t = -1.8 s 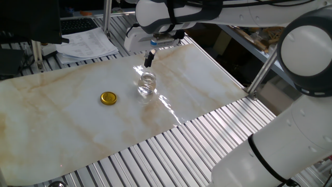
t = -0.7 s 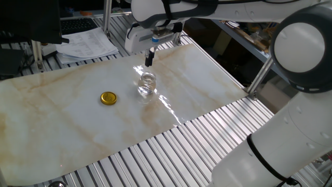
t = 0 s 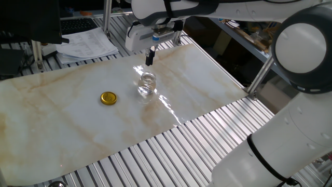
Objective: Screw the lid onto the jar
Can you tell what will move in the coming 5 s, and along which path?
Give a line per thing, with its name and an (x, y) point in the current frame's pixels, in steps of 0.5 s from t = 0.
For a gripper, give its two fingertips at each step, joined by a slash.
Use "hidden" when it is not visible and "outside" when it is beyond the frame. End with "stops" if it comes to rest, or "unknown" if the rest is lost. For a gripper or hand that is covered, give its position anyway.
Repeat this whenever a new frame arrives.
gripper: (149, 65)/(149, 65) (149, 65)/(149, 65) (149, 65)/(149, 65) (149, 66)/(149, 66) (149, 68)/(149, 68) (146, 74)/(146, 74) (143, 73)/(143, 73) (141, 73)/(141, 73) stops

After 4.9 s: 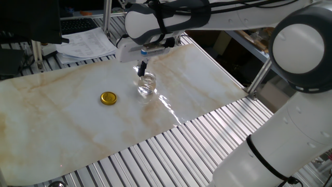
gripper: (141, 75)/(141, 75) (141, 75)/(141, 75) (139, 77)/(139, 77) (134, 80)/(134, 80) (131, 81)/(131, 81) (130, 82)/(130, 82) (126, 81)/(126, 81) (127, 82)/(127, 82) (123, 84)/(123, 84) (117, 87)/(117, 87) (112, 88)/(112, 88)

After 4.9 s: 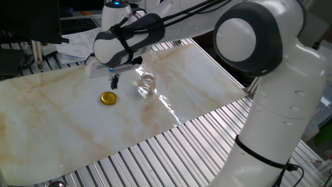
gripper: (114, 88)/(114, 88) (111, 88)/(111, 88) (108, 89)/(108, 89) (107, 90)/(107, 90) (106, 91)/(106, 91) (105, 92)/(105, 92) (103, 92)/(103, 92) (102, 92)/(102, 92) stops

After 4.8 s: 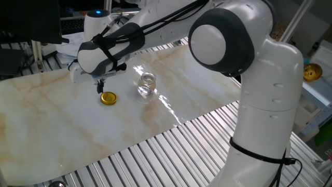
gripper: (100, 92)/(100, 92) (100, 93)/(100, 93) (101, 94)/(101, 94) (106, 94)/(106, 94) (108, 93)/(108, 93) (108, 88)/(108, 88) (109, 91)/(109, 91) stops

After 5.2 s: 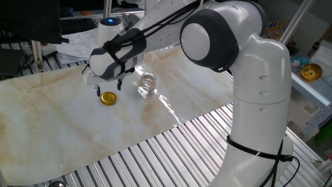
gripper: (109, 92)/(109, 92) (120, 88)/(102, 93) (123, 81)/(105, 87) (124, 80)/(106, 86) (124, 81)/(105, 87) (122, 85)/(104, 91) (120, 88)/(103, 94) (120, 89)/(103, 95) (120, 89)/(102, 95) (119, 89)/(102, 95) (117, 91)/(100, 98)

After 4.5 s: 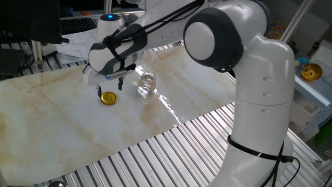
gripper: (119, 89)/(101, 95) (117, 91)/(100, 98) (116, 94)/(99, 100) stops

